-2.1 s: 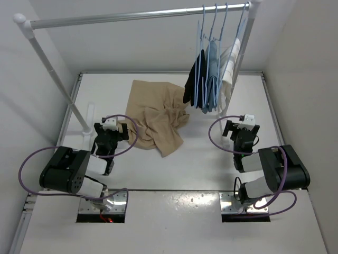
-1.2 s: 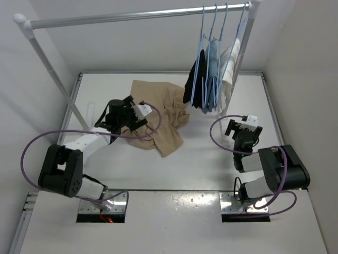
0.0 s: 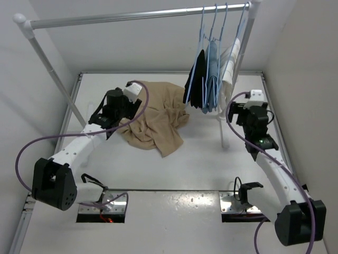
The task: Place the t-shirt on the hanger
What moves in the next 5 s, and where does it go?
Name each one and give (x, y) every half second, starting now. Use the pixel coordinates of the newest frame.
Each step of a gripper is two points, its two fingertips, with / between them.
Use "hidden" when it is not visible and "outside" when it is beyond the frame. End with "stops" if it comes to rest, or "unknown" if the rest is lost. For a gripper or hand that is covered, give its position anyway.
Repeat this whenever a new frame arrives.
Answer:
tan t-shirt: (157, 115) (157, 115) (157, 115) (157, 115) (157, 115) (157, 115) (159, 118) (159, 122) (159, 123) stops
robot's left gripper: (121, 101)/(133, 108) (125, 127)/(133, 137) (129, 133)/(129, 133) (125, 131)/(130, 137) (127, 129)/(134, 137) (134, 139)/(134, 139) (112, 136)/(112, 136) (112, 134)/(115, 140) (134, 130)/(137, 136) (127, 133)/(127, 133) (124, 145)/(124, 145)
robot's right gripper: (231, 110)/(251, 111) (208, 140)/(224, 138) (192, 154)/(206, 147) (185, 164)/(197, 153) (152, 142)/(164, 131) (164, 139)/(164, 138) (192, 146)/(193, 146) (193, 158)/(207, 150) (169, 157)/(180, 144) (177, 155)/(177, 155) (180, 163)/(189, 152)

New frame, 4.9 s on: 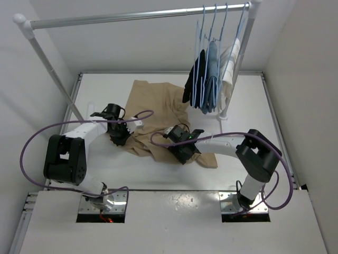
robot's left gripper: (124, 144)/(124, 144) (126, 145)/(126, 145) (127, 144)/(127, 144) (128, 142)/(128, 142) (128, 142)/(129, 142) (129, 143)/(129, 143) (129, 148)/(129, 149) stops
robot's right gripper: (182, 161)/(189, 153) (159, 149)/(168, 135) (137, 136)/(143, 119) (146, 61)/(163, 53) (183, 41)/(201, 39) (199, 34)/(219, 33) (195, 45)/(216, 43) (193, 45)/(211, 44) (190, 43)/(207, 41) (178, 43)/(198, 38) (184, 46)/(202, 44)

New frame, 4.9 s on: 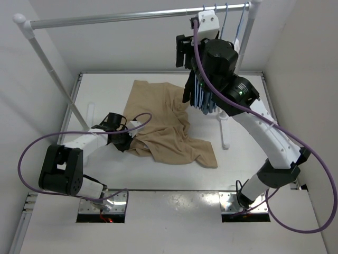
light blue wire hanger: (198, 62) (199, 62) (199, 62) (200, 62) (194, 72) (186, 91) (177, 111) (180, 135) (177, 136) (175, 135) (173, 135)
robot's left gripper: (129, 148)/(129, 148) (129, 149)/(129, 149) (129, 149)/(129, 149) (129, 149)/(129, 149) (129, 149)/(129, 149) (128, 144)/(129, 145) (127, 145)/(127, 145) (132, 140)/(132, 140) (133, 134)/(133, 134) (135, 134)/(135, 134) (138, 125)/(138, 125)
robot's right gripper: (179, 45)/(198, 41) (192, 47)/(210, 46) (195, 54)/(210, 53) (202, 59)/(204, 59) (196, 54)/(196, 54) (166, 67)/(167, 66) (177, 114)/(177, 113) (187, 141)/(188, 140) (184, 141)/(184, 141) (180, 137)/(180, 136) (182, 140)/(182, 139)

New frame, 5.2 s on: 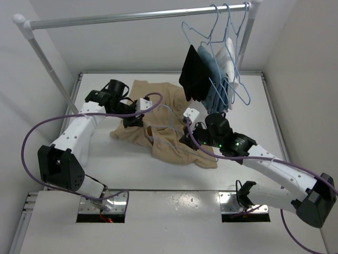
light blue wire hanger: (173, 135) (170, 134) (170, 132) (166, 130) (158, 122) (146, 119) (141, 123) (137, 124) (140, 124) (142, 121) (143, 117)
robot's left gripper: (144, 125)/(144, 125) (151, 122)/(151, 123) (155, 121)/(155, 125) (154, 129)/(154, 129) (142, 120)/(143, 121) (132, 126)/(132, 127) (128, 135)/(128, 136) (125, 137)/(126, 138) (127, 139)/(128, 139) (130, 132)/(131, 133) (132, 130)/(132, 130)
robot's right gripper: (179, 140)/(180, 139) (178, 135)/(178, 134) (178, 134)/(178, 134) (175, 132)/(176, 131) (158, 122)/(174, 107) (149, 124)/(153, 120) (145, 143)/(153, 136) (143, 143)/(149, 137) (148, 146)/(154, 141) (151, 145)/(162, 136) (147, 143)/(162, 131)

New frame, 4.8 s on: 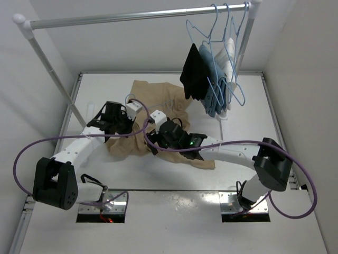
tan t-shirt: (158, 126) (158, 126) (159, 126) (159, 125) (158, 126) (159, 126) (160, 126) (161, 125) (161, 126) (160, 128) (157, 135)
light blue wire hanger: (143, 117) (144, 117) (144, 116) (144, 113) (143, 114) (143, 116) (146, 125) (150, 139) (152, 143) (152, 142) (149, 150)
robot's left gripper: (131, 130)/(132, 130) (131, 129)/(132, 130) (133, 130)/(133, 131) (133, 125)/(134, 125) (132, 126)/(133, 126) (133, 129)/(133, 129) (132, 135)/(133, 136) (134, 140)/(134, 141) (137, 147)/(137, 148) (136, 146)/(136, 147) (123, 149)/(124, 150)
robot's right gripper: (148, 145)/(161, 134) (144, 140)/(159, 129) (148, 138)/(162, 126) (156, 141)/(165, 136) (152, 150)/(162, 145) (157, 146)/(158, 146) (181, 143)/(182, 143) (192, 147)/(192, 147) (196, 147)/(197, 147) (196, 150)/(210, 148) (179, 161)/(190, 150)

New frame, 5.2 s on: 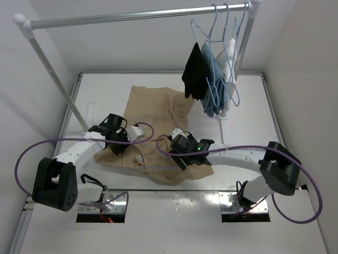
light blue wire hanger: (147, 156) (145, 144) (140, 137) (136, 132) (135, 130) (136, 129) (137, 131) (140, 134) (144, 141) (149, 144) (151, 146)
robot's left gripper: (123, 150)/(124, 151) (124, 145)/(125, 146) (124, 143)/(125, 144) (123, 142)/(123, 143) (123, 141)/(123, 142) (122, 140)/(123, 141) (124, 142)/(124, 143) (128, 141)/(129, 142) (130, 145)/(131, 146) (134, 142)/(134, 143) (140, 143)/(140, 144)
robot's right gripper: (181, 163)/(193, 153) (188, 149)/(206, 143) (186, 151)/(201, 145) (150, 157)/(159, 150) (143, 161)/(153, 155) (141, 154)/(151, 150) (159, 153)/(165, 153) (181, 156)/(182, 156) (195, 150)/(195, 150) (198, 145)/(198, 145) (178, 145)/(179, 144)

